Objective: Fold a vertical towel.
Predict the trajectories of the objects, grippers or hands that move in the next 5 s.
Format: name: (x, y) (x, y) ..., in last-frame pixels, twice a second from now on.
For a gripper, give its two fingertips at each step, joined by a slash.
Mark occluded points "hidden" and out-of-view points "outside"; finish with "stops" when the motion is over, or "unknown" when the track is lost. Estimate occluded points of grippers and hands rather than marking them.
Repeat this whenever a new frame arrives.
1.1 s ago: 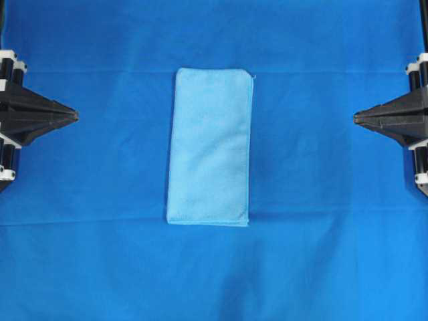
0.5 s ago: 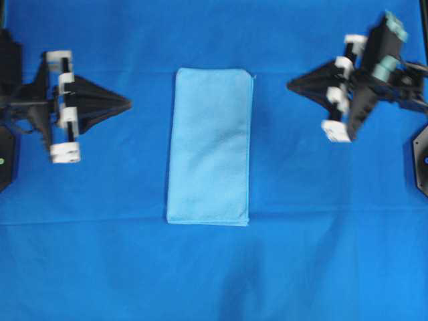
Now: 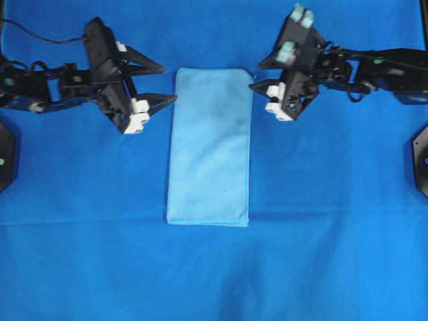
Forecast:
light blue towel: (211, 146) (211, 146) (211, 146) (212, 139) (215, 122) (216, 126) (216, 136) (215, 146) (215, 148) stops
robot's left gripper: (165, 68)/(178, 101) (173, 64)/(188, 92) (183, 78)/(185, 82) (183, 67)/(186, 72) (186, 45)/(189, 50) (182, 40)/(185, 46) (179, 83)/(181, 90) (179, 145)/(179, 152) (183, 161)/(183, 167) (183, 164)/(180, 195) (171, 193)/(164, 226)
robot's right gripper: (248, 93)/(260, 60) (239, 91)/(252, 61) (243, 85)/(248, 74) (247, 74)/(252, 63) (248, 56)/(254, 45) (249, 42)/(255, 31) (251, 84)/(254, 71) (251, 137)/(252, 124) (248, 153)/(249, 140) (250, 194)/(249, 157) (257, 210)/(254, 172)

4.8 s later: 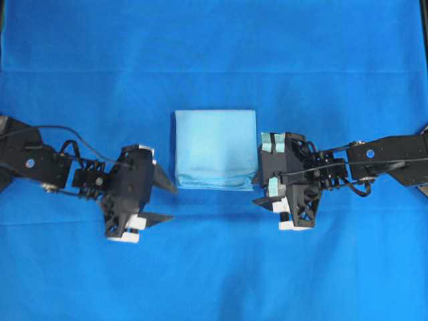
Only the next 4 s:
robot's left gripper: (177, 190)/(171, 221) (160, 186)/(151, 222) (99, 148)/(87, 191) (49, 118)/(42, 159) (44, 112)/(40, 150) stops
robot's right gripper: (256, 211)/(253, 175) (264, 203)/(260, 162) (329, 169)/(322, 120) (374, 155)/(369, 109) (372, 148)/(371, 107) stops

